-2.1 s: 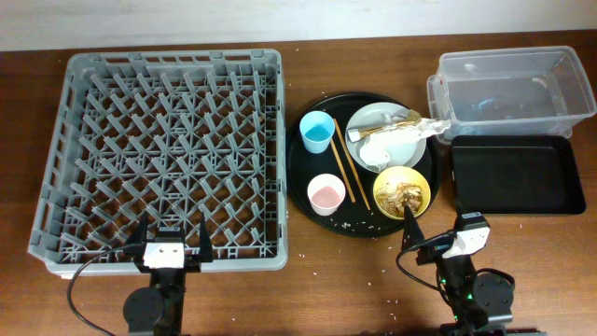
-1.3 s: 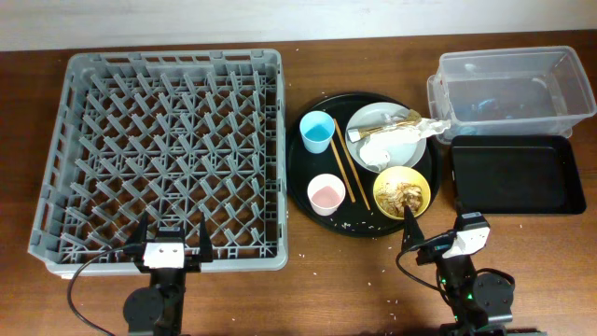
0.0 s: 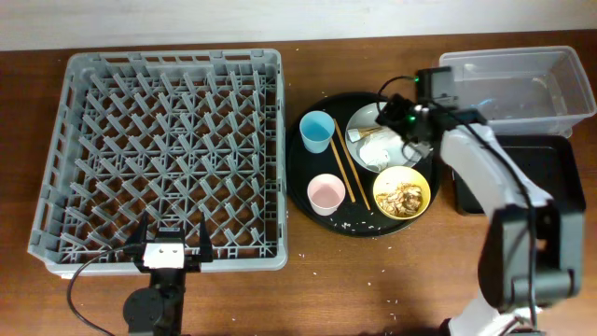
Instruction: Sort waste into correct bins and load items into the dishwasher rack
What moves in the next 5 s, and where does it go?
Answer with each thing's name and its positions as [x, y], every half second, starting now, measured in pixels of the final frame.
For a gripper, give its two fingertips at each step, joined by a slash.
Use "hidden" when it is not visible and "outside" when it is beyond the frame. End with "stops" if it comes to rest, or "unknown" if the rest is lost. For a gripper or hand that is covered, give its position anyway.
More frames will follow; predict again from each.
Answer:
gold foil wrapper: [383, 127] [384, 139] [480, 89] stops
crumpled white napkin: [397, 141] [399, 146] [492, 107] [505, 106] stops
yellow bowl: [401, 192] [401, 192] [401, 192] [401, 192] [401, 192] [401, 192] [402, 190] [441, 167] [504, 141] [528, 149] [480, 163]
food scraps: [401, 199] [401, 199] [401, 199] [401, 199] [401, 199] [401, 199] [402, 197] [444, 177] [507, 168] [509, 190] [509, 188]
robot's right gripper: [382, 115]/[411, 139] [384, 134]/[384, 135] [511, 59]/[513, 61] [490, 55]/[518, 77] [444, 104]/[487, 117] [390, 148]/[433, 151] [366, 190]/[382, 188] [377, 171]/[377, 171] [513, 154]/[513, 154] [530, 140]/[530, 140] [483, 116]/[483, 116]

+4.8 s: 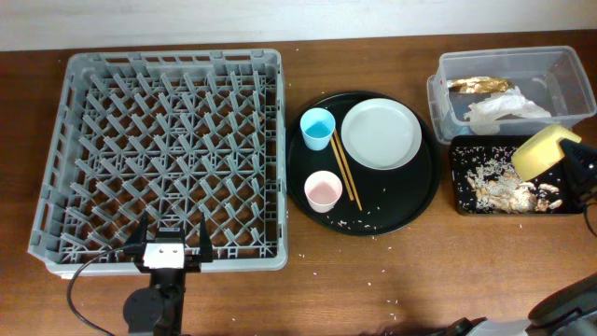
yellow bowl: [544, 152] [384, 180] [395, 192] stops
pink cup: [323, 190] [323, 190] [323, 190] [324, 158] [314, 134] [294, 136] [254, 161] [250, 160] [254, 185] [259, 211] [259, 211]
blue cup: [317, 129] [317, 129] [317, 129] [317, 129] [317, 129] [317, 129] [317, 129] [317, 129] [319, 128] [320, 117] [298, 113]
robot's left gripper: [148, 215]/[200, 215] [148, 215]/[200, 215] [148, 215]/[200, 215] [154, 207]/[208, 211] [260, 160]/[272, 178] [265, 167]/[266, 155] [263, 163]/[264, 151] [246, 156]/[251, 150] [248, 206]/[272, 209] [244, 147]/[287, 147] [285, 141]/[291, 144]
robot's right gripper: [562, 142]/[562, 142] [368, 172]/[368, 172] [352, 163]/[381, 162] [350, 192]/[350, 192] [331, 133]/[331, 133] [302, 136]/[302, 136] [258, 160]/[258, 160] [323, 121]/[339, 128] [356, 123]/[393, 127] [329, 129]/[335, 130] [297, 115]/[297, 115]

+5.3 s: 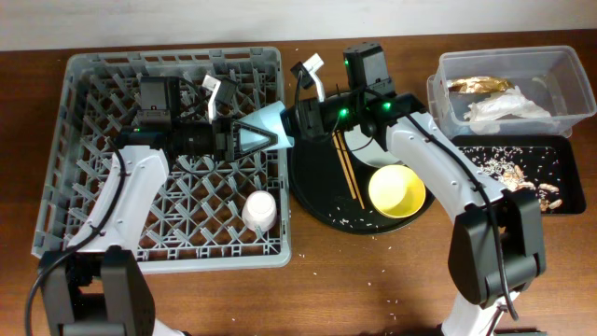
yellow bowl: [396, 191] [396, 191] [396, 191] [396, 191] [396, 191] [367, 155] [294, 104] [223, 68] [235, 70] [250, 85] [258, 97]
blue cup: [265, 129] [260, 129] [260, 130] [256, 164] [257, 158] hidden hidden [257, 157] [257, 157] hidden [257, 157]
robot's left gripper: [277, 134]/[278, 139] [261, 128]/[261, 132] [254, 132]/[266, 131] [235, 152]/[265, 159] [288, 131]/[323, 135] [377, 179]/[377, 179] [210, 50]/[210, 50] [218, 66]/[218, 66] [227, 66]/[227, 66] [263, 63]/[280, 74] [351, 116]/[368, 119]
robot's right gripper: [270, 128]/[270, 128] [261, 129]/[261, 129] [313, 104]/[338, 111] [353, 121]/[384, 128] [411, 127]/[448, 138] [452, 122]/[491, 143] stops

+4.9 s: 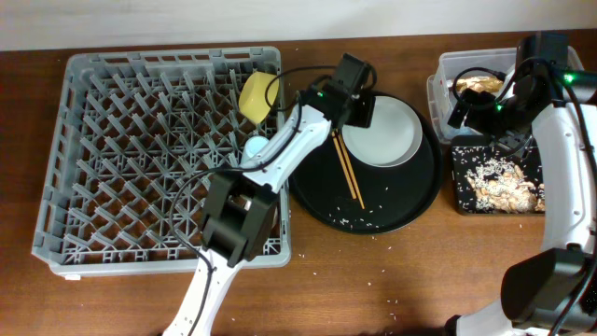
light grey plate: [382, 131] [381, 131] [388, 138] [332, 107] [238, 65] [221, 71] [237, 85] [237, 85] [237, 85] [237, 85] hidden
wooden chopstick: [340, 153] [340, 153] [340, 152] [340, 150] [340, 150] [340, 150] [340, 150] [338, 150] [337, 152] [333, 152] [306, 138]
robot's left gripper: [344, 103]/[370, 107] [361, 107]/[380, 112] [348, 125]/[362, 128] [356, 104]/[356, 104] [156, 40]/[156, 40] [215, 62]/[244, 66] [337, 141]/[358, 142] [328, 139]/[338, 137] [336, 143]/[346, 142] [319, 140]/[339, 138] [332, 114]/[332, 114]

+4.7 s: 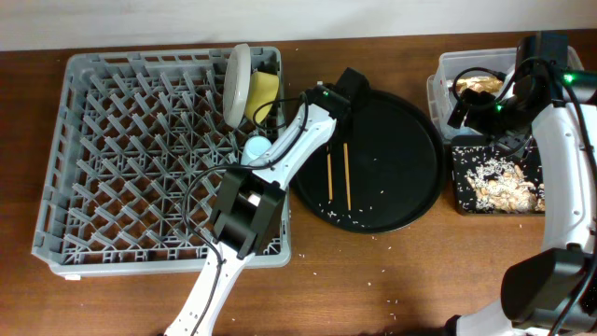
wooden chopstick: [328, 152] [286, 126] [257, 152] [228, 178] [216, 189] stops
wooden chopstick: [347, 162] [347, 162] [347, 162] [347, 162] [347, 162] [346, 162] [335, 164] [290, 172] [245, 180] [228, 187] [230, 191]
robot's left gripper: [330, 137]/[330, 137] [299, 83]/[299, 83] [216, 161]/[216, 161] [281, 118]/[306, 119] [338, 143]/[355, 144] [339, 144]/[348, 144] [347, 144]/[347, 144] [271, 76]/[271, 76] [222, 157]/[222, 157] [218, 162]/[234, 163] [201, 129]/[252, 130]

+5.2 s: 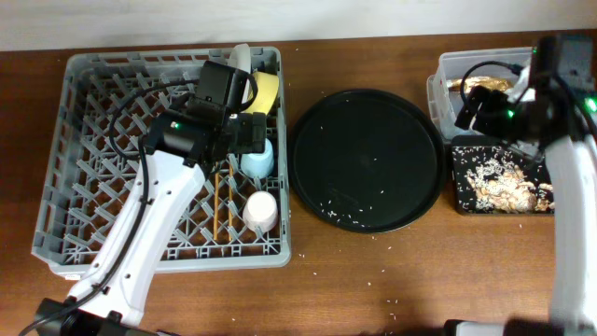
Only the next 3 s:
robot's left gripper: [201, 129]/[253, 130] [202, 129]/[253, 131] [202, 129]/[253, 131] [167, 130]/[220, 126] [152, 218]/[202, 216] [147, 216]/[198, 214] [147, 216]/[198, 214]
robot's right gripper: [458, 116]/[505, 139] [406, 197]/[453, 186] [403, 209]/[448, 199] stops

